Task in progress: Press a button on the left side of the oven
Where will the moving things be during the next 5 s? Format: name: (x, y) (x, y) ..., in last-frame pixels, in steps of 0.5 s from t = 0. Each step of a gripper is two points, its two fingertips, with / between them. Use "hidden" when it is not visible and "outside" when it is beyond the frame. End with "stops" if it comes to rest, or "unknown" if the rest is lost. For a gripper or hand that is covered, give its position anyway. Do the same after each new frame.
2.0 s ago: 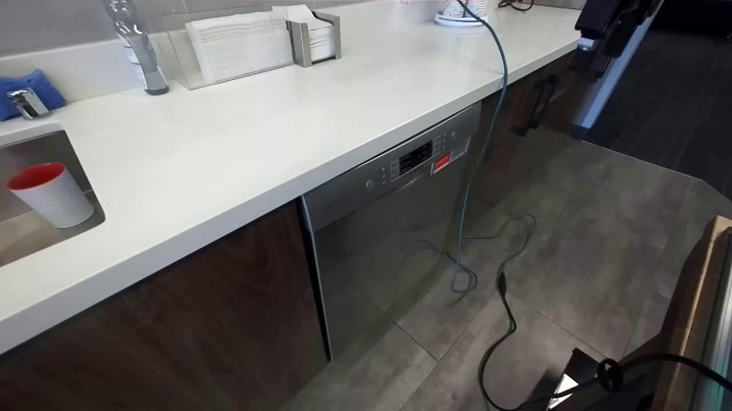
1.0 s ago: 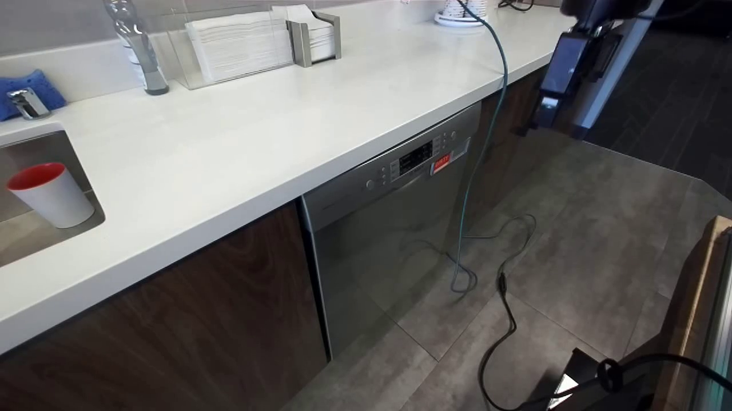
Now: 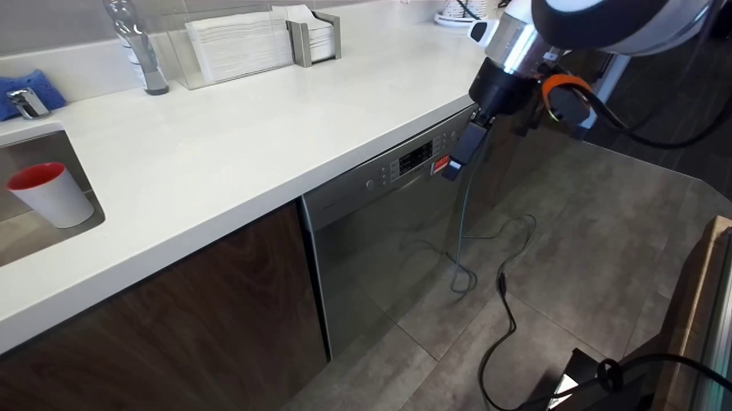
gripper: (459, 154)/(448, 176) (435, 157)/(422, 174) (434, 159)/(421, 175) (428, 170)/(411, 186) (414, 174)/(392, 191) (410, 169)/(386, 185) (414, 179)/(394, 192) (401, 188)/(394, 192) (396, 189)/(395, 189) stops

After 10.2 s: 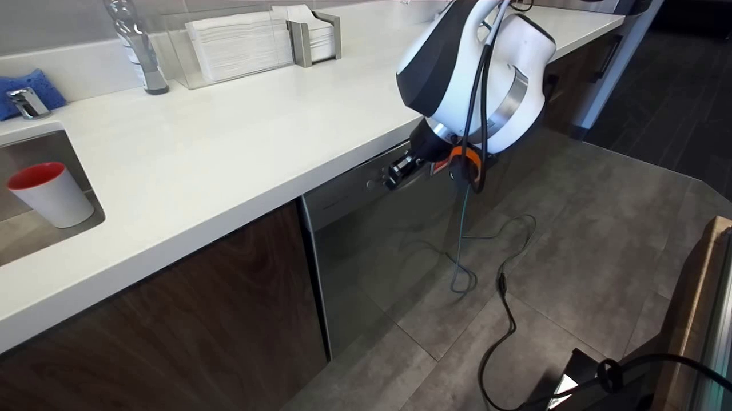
gripper: (389, 185)/(389, 185) (389, 186)/(388, 186) (388, 187)/(388, 187) (388, 187)/(388, 187) (388, 187)/(388, 187) (388, 187)/(388, 187) (388, 187)/(388, 187) (389, 187)/(388, 188) (402, 201)/(401, 201) (419, 205)/(410, 211) (461, 202)/(443, 221)

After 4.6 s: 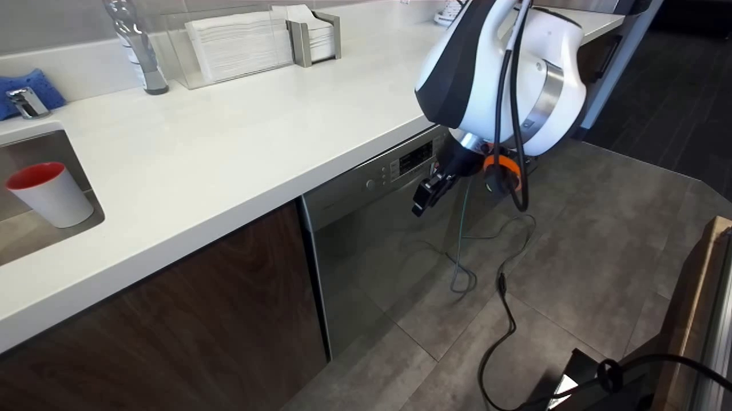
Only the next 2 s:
gripper: (426, 204)/(415, 212) (466, 201)/(448, 223) (467, 191)/(449, 214) (465, 177)/(444, 200) (464, 154)/(440, 175)

